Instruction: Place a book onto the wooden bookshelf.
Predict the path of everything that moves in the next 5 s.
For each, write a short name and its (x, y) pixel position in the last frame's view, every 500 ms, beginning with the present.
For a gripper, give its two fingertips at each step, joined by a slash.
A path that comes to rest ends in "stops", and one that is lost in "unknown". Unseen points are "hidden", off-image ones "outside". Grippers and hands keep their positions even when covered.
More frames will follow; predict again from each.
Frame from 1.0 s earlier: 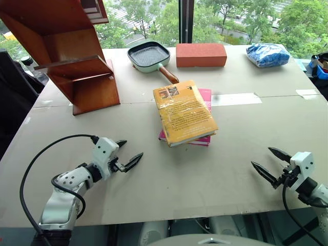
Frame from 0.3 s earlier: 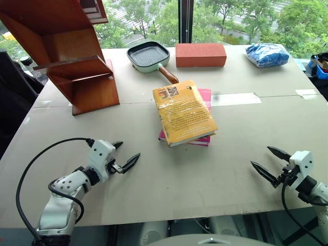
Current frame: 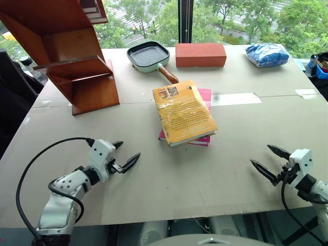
yellow book: (184, 113) (184, 113) (181, 113) (174, 115) (170, 117) (168, 112) (168, 83) (167, 53) (141, 31) (103, 40) (66, 50)
left gripper: (124, 141)/(140, 152) (121, 114)/(137, 131) (124, 117)/(135, 137) (132, 124)/(139, 134) (143, 130)/(145, 129) (151, 128)/(149, 119) (154, 104)/(154, 94) (157, 80)/(158, 70) (129, 50)/(132, 39) (94, 53)/(94, 39) (59, 55)/(55, 39)
right gripper: (266, 145)/(250, 159) (242, 87)/(230, 95) (198, 96)/(194, 103) (206, 97)/(199, 110) (219, 99)/(208, 119) (230, 103)/(216, 129) (232, 98)/(220, 123) (234, 92)/(223, 118) (234, 74)/(222, 99) (230, 62)/(218, 85) (227, 49)/(214, 71)

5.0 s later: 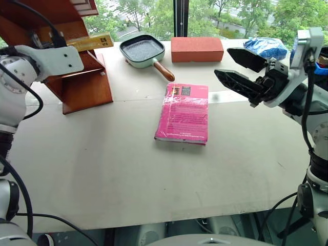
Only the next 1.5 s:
left gripper: (59, 55)/(55, 39) (68, 54)/(66, 34) (103, 86)/(110, 78) (131, 136)/(150, 145)
right gripper: (227, 49)/(214, 71) (232, 57)/(217, 77) (244, 95)/(228, 111) (257, 129)/(239, 141)

